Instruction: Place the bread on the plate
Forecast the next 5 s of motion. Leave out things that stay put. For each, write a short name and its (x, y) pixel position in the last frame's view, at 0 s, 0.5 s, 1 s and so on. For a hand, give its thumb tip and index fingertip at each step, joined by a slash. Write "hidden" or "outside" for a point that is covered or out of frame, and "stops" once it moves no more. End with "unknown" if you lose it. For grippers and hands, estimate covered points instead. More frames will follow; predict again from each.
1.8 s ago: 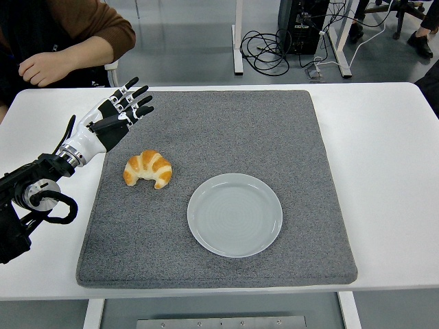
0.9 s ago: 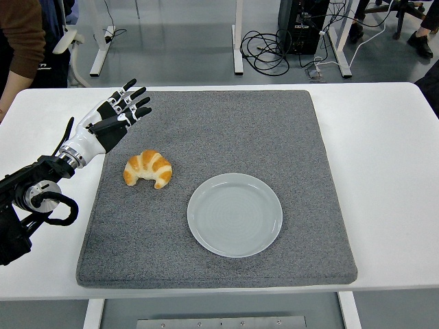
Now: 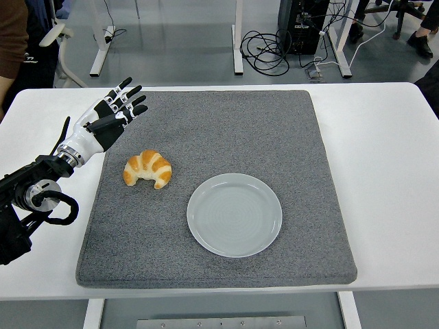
golden croissant: (147, 169) (147, 169) (147, 169) (147, 169) (147, 169) (147, 169) (147, 169) (147, 168) (148, 166) (148, 161) (148, 158)
white and black robot hand: (146, 108)/(130, 79) (151, 95)/(138, 58) (158, 107)/(156, 56) (160, 150)/(182, 88) (151, 176)/(183, 119) (145, 181)/(175, 128) (155, 184)/(179, 132) (155, 185)/(180, 137) (155, 182)/(177, 146) (156, 174)/(173, 155) (155, 171)/(172, 152)

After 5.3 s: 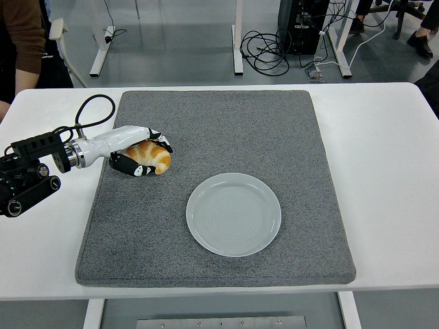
golden croissant: (147, 156) (145, 115) (184, 98) (245, 122) (249, 182) (247, 208) (241, 216) (234, 215) (228, 209) (228, 200) (227, 193)
round pale gray plate: (234, 215) (234, 215) (234, 215) (234, 215) (234, 215) (234, 215) (234, 215) (230, 214) (223, 211) stops
gray felt mat: (215, 188) (215, 188) (215, 188) (215, 188) (215, 188) (215, 188) (215, 188) (212, 188) (206, 185) stops
white and black robot hand: (155, 169)/(171, 151) (153, 129)/(171, 111) (192, 113)/(213, 96) (250, 135)/(276, 122) (252, 192)/(278, 183) (251, 217)/(276, 206) (245, 225)/(269, 214) (239, 225)/(261, 211) (233, 219)/(255, 205) (233, 212)/(256, 194) (233, 206)/(260, 175)

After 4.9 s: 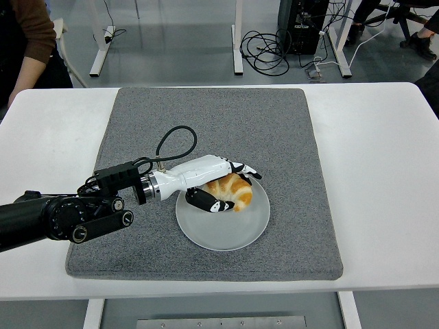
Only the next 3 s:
white and black robot hand: (234, 205)/(261, 178) (228, 208)/(256, 167) (226, 172)/(246, 113) (213, 106)/(215, 41) (173, 62)/(161, 14) (160, 79)/(146, 45) (152, 107)/(139, 77)

